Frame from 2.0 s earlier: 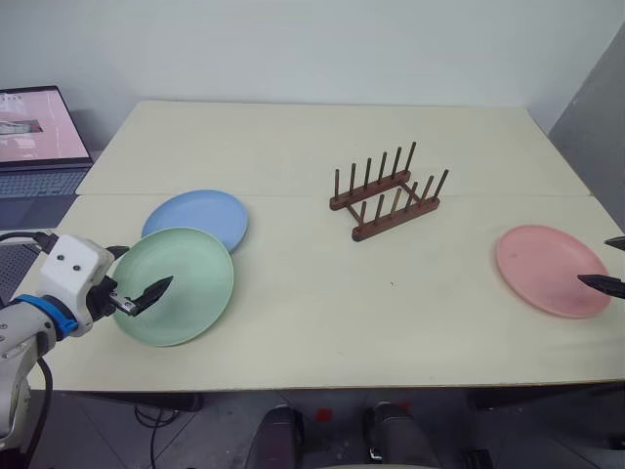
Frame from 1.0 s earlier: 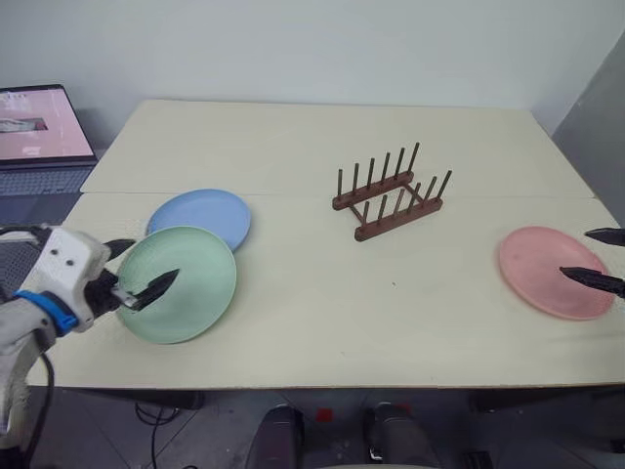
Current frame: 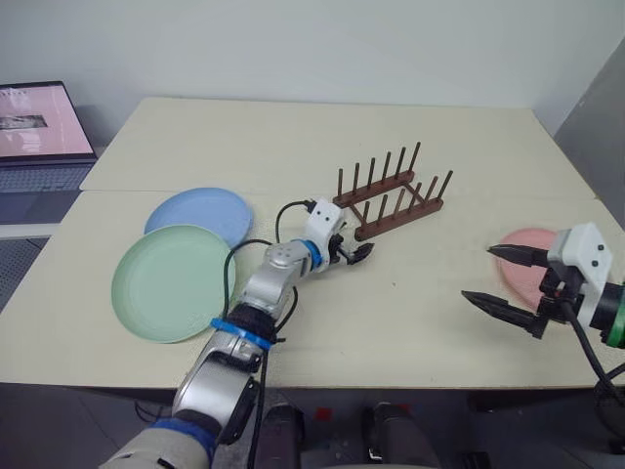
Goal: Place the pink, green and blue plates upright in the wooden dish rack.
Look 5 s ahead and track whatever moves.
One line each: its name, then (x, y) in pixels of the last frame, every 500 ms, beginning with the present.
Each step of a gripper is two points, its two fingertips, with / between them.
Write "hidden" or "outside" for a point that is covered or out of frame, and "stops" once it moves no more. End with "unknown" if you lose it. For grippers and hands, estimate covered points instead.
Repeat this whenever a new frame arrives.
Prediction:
wooden dish rack: (388, 197) (391, 196) (408, 219) (432, 264) (434, 267) (434, 267) (432, 264) (428, 248) (428, 237) stops
left gripper: (347, 224)/(374, 244) (361, 230)/(375, 242) (372, 252)/(378, 261) (376, 283)/(379, 299) (371, 280)/(374, 302) (350, 273)/(352, 305) (379, 302)/(381, 306) (389, 278)/(392, 282) (388, 265)/(391, 271) (382, 269)/(385, 282) (373, 253)/(374, 305)
right gripper: (487, 249)/(461, 292) (492, 256)/(465, 298) (519, 268)/(490, 311) (544, 281)/(514, 326) (539, 285)/(511, 329) (513, 294)/(494, 328) (474, 307)/(473, 311) (462, 286)/(461, 290) (465, 274)/(462, 279) (479, 268)/(468, 279) (528, 280)/(507, 294)

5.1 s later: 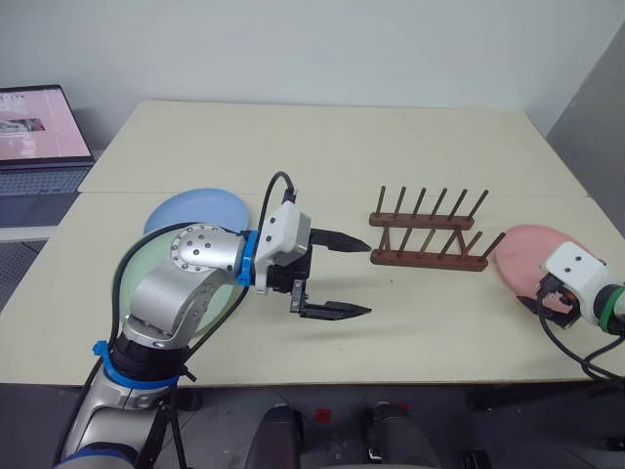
pink plate: (554, 272) (555, 264) (571, 202) (536, 153) (508, 163) (503, 184) (503, 202) stops
left gripper: (371, 249)/(372, 310) (375, 246)/(375, 309) (371, 234)/(374, 295) (366, 220)/(370, 279) (369, 215)/(374, 276) (373, 208)/(380, 269) (376, 198)/(384, 257) (319, 167)/(344, 215) (187, 227)/(206, 239) (108, 294)/(114, 278) (138, 306)/(146, 286)
right gripper: (540, 283)/(517, 297) (527, 270)/(517, 283) (545, 223)/(539, 229) (531, 157)/(526, 160) (517, 153)/(512, 155) (526, 157)/(515, 158) (547, 152)/(529, 152) (579, 129)/(544, 156) (471, 171)/(457, 220) (395, 209)/(397, 268) (388, 210)/(391, 272)

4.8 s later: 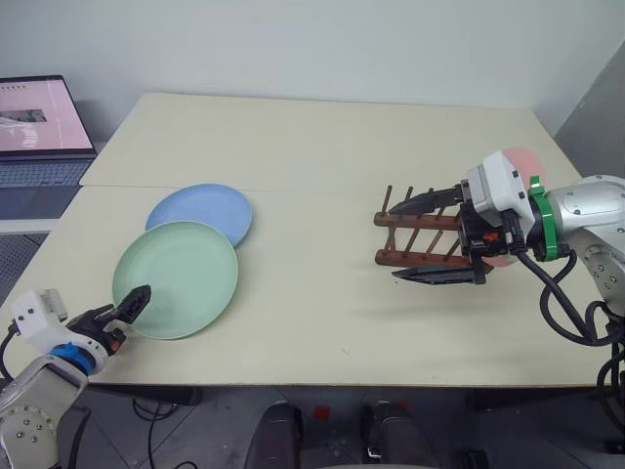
green plate: (173, 284) (184, 280) (216, 208) (289, 167) (313, 171) (321, 163) (411, 68) (431, 118) (450, 167) (457, 193) (455, 202)
left gripper: (140, 308)/(149, 285) (136, 303)/(141, 288) (159, 225)/(163, 215) (238, 184)/(239, 174) (264, 184)/(264, 174) (260, 172)/(275, 163) (290, 178)/(312, 224) (314, 187)/(330, 238) (337, 197)/(348, 253) (313, 185)/(330, 235) (222, 155)/(261, 184)
right gripper: (389, 211)/(392, 274) (387, 208)/(389, 270) (380, 195)/(378, 258) (345, 194)/(345, 246) (328, 209)/(334, 234) (330, 206)/(334, 214) (413, 124)/(407, 129) (433, 149)/(427, 153) (453, 175)/(447, 177) (460, 176)/(448, 190) (458, 158)/(430, 202)

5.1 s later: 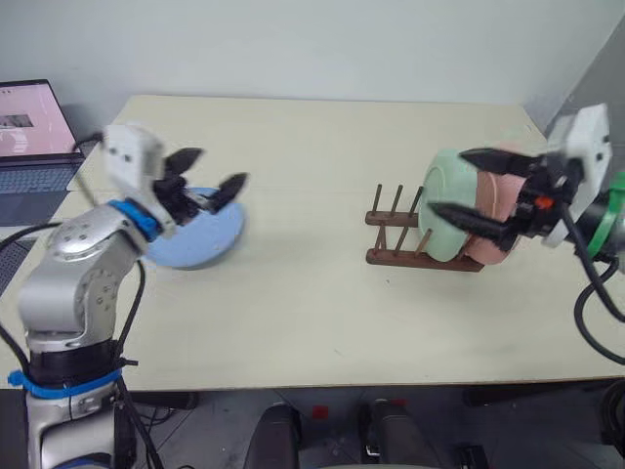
blue plate: (199, 224) (199, 224) (199, 224) (215, 217) (273, 166) (307, 156) (314, 153) (329, 122) (394, 116) (400, 170) (404, 170)
left gripper: (204, 149)/(247, 174) (156, 246)/(166, 225) (178, 252)/(186, 231) (185, 248)/(186, 239) (232, 194)/(232, 185) (261, 178)/(261, 169) (264, 177)/(268, 166) (202, 163)/(227, 172) (292, 192)/(311, 239) (319, 196)/(333, 247) (325, 194)/(339, 245)
right gripper: (458, 154)/(427, 204) (411, 171)/(392, 225) (411, 178)/(392, 231) (411, 181)/(394, 235) (357, 182)/(344, 239) (316, 192)/(318, 232) (306, 205)/(310, 212) (316, 180)/(317, 186) (393, 129)/(386, 132) (404, 159)/(398, 161) (407, 153)/(401, 154)

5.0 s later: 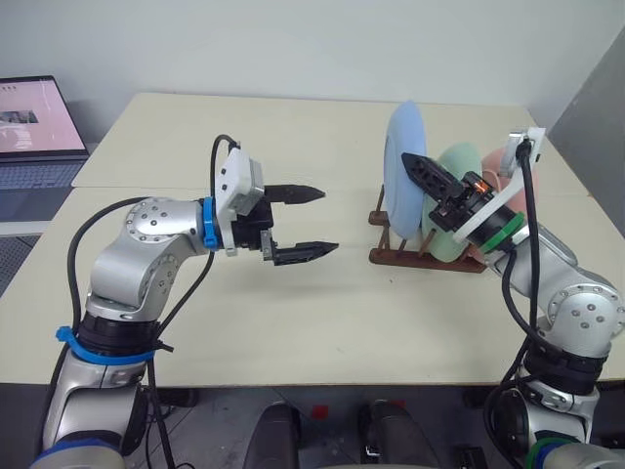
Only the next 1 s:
blue plate: (404, 170) (407, 201) (404, 200)
right gripper: (407, 153)/(401, 154) (410, 159)/(400, 159) (455, 122)/(414, 134)

